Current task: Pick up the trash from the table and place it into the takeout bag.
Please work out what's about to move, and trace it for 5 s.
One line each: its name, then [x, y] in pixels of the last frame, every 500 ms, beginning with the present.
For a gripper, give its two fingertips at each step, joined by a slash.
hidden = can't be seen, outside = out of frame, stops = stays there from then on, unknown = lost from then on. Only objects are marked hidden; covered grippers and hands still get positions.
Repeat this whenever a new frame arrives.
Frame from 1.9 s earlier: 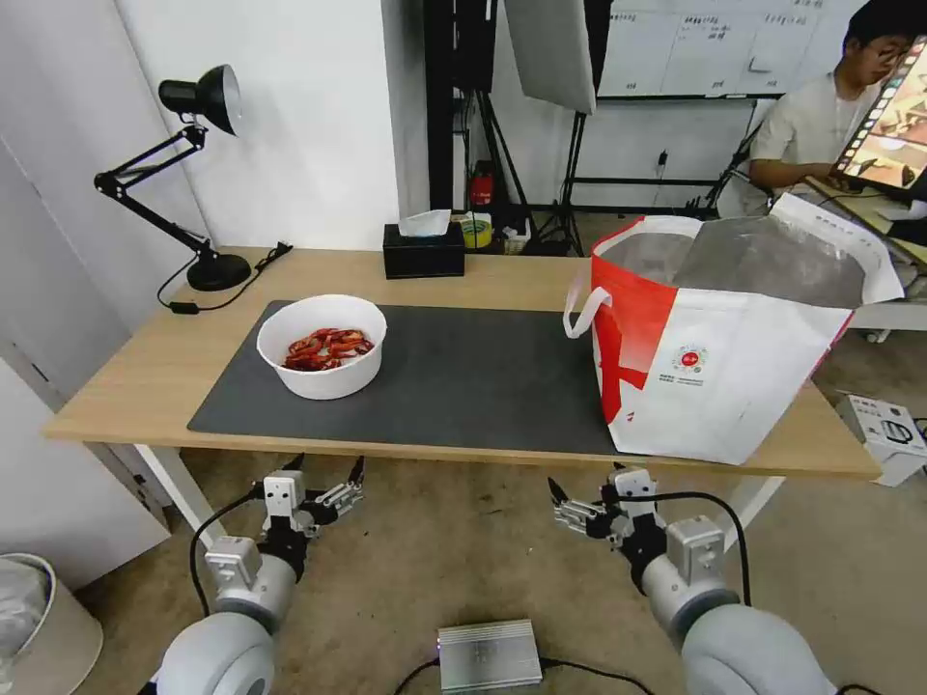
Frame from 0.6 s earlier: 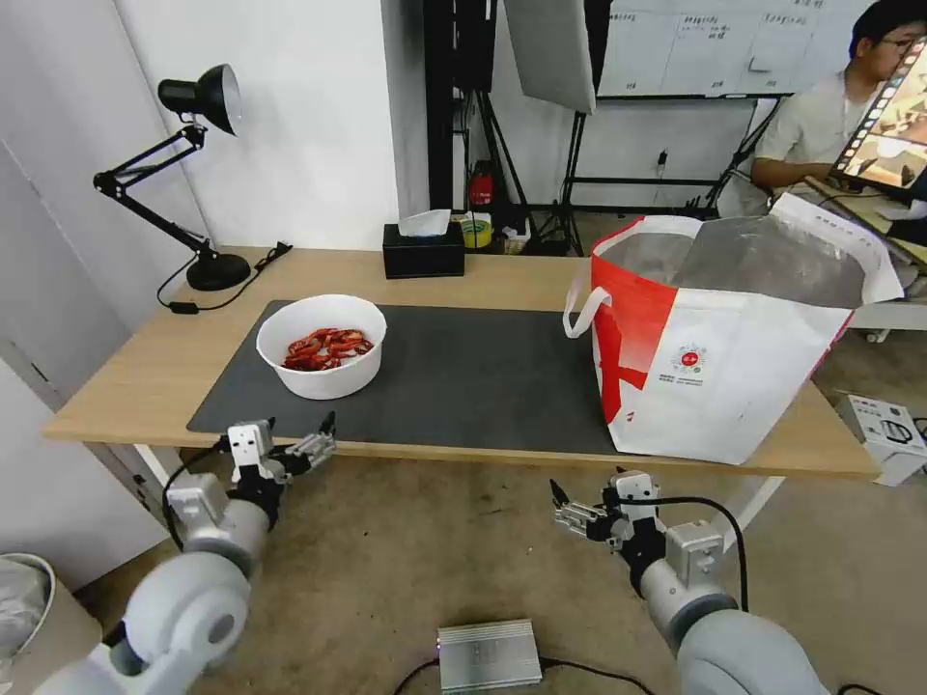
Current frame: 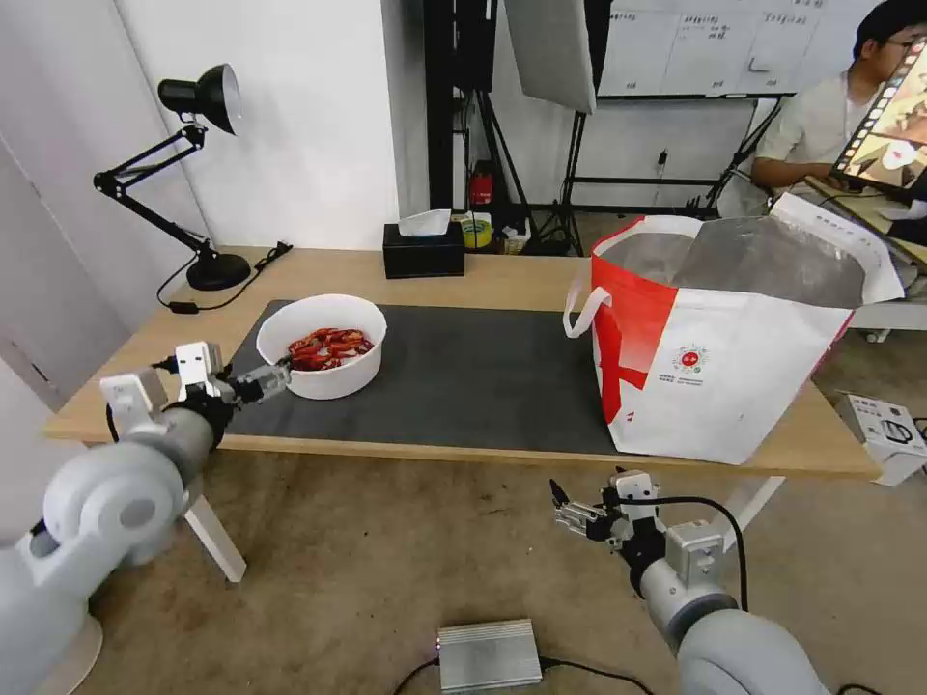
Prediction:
white bowl of crayfish shells: [322, 346] [322, 346] [322, 346] [322, 346] [322, 346] [322, 346] [323, 349] [325, 355] [336, 356] [371, 340] [414, 317]
robot's left gripper: [229, 373]/[293, 360] [210, 358]/[273, 344] [221, 343]/[279, 331] [236, 343]/[292, 334] [241, 349]/[296, 342] [242, 354]/[296, 348] [260, 350]/[283, 347] [271, 351]/[271, 351] [279, 333]/[279, 333] [314, 308]/[314, 307] [355, 280]/[355, 280]

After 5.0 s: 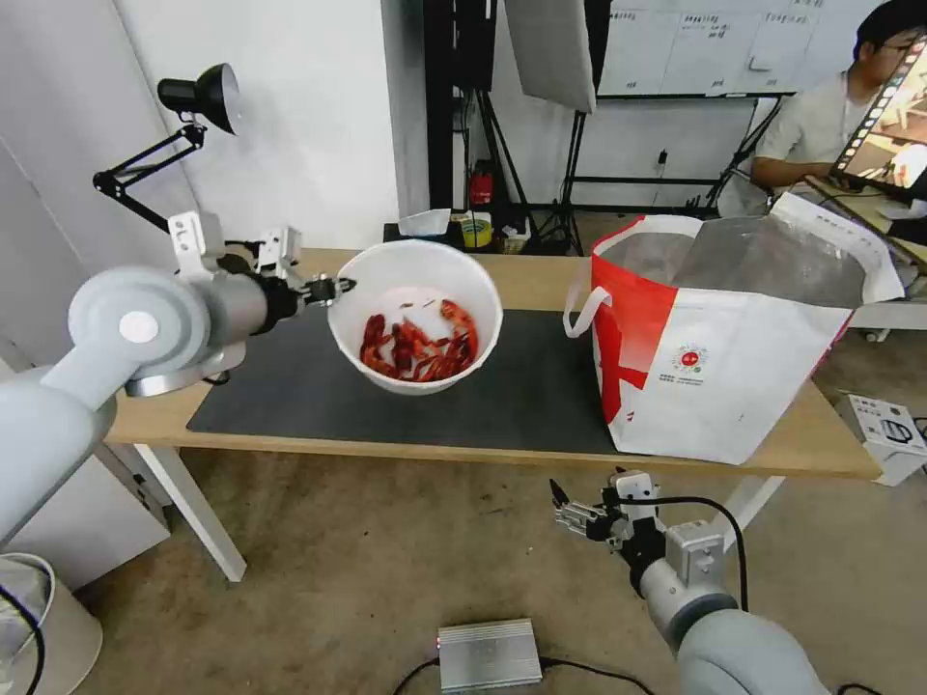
white bowl of crayfish shells: [414, 317] [479, 300] [522, 263] [570, 234] [616, 213] [643, 195] [665, 192] [692, 187] [729, 181] [736, 187] [700, 221]
robot's left gripper: [355, 280]/[355, 280] [414, 259]/[414, 259] [448, 231]/[448, 231] [488, 195]/[488, 195] [529, 190]/[529, 190] [548, 178]/[548, 178] [569, 181]/[570, 180] [592, 179]/[592, 179] [624, 175]/[624, 175] [633, 183]/[634, 183] [609, 212]/[610, 212]

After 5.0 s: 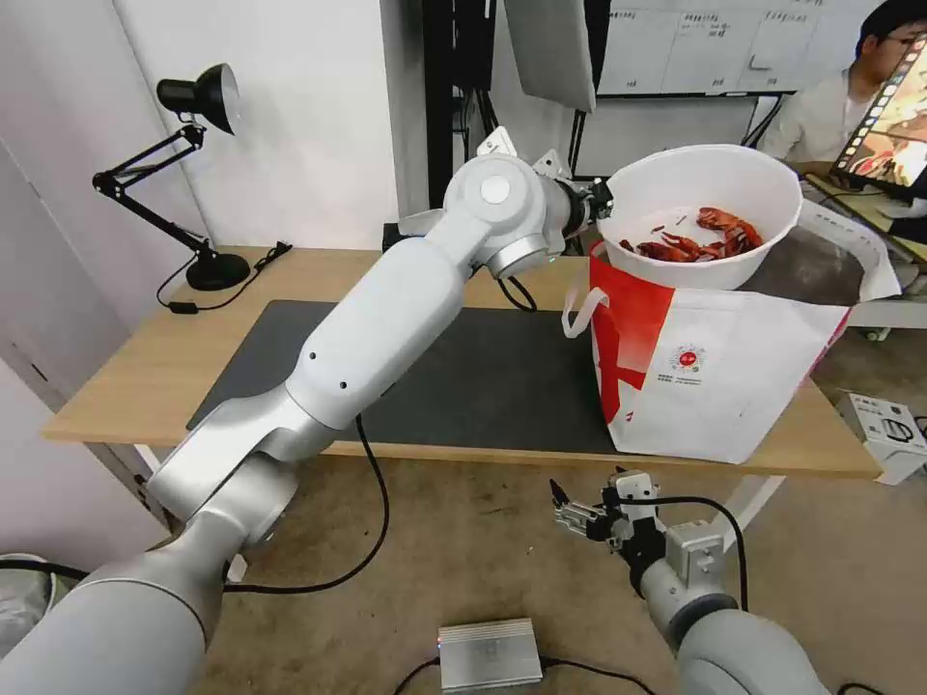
robot's left gripper: [609, 212]/[610, 212] [599, 217]/[619, 204] [565, 224]/[622, 189] [524, 245]/[584, 210] [498, 256]/[557, 226] [426, 272]/[481, 253] [334, 318]/[390, 315] [273, 353]/[334, 362] [251, 384]/[314, 392] [223, 403]/[289, 412] [213, 437]/[281, 444]

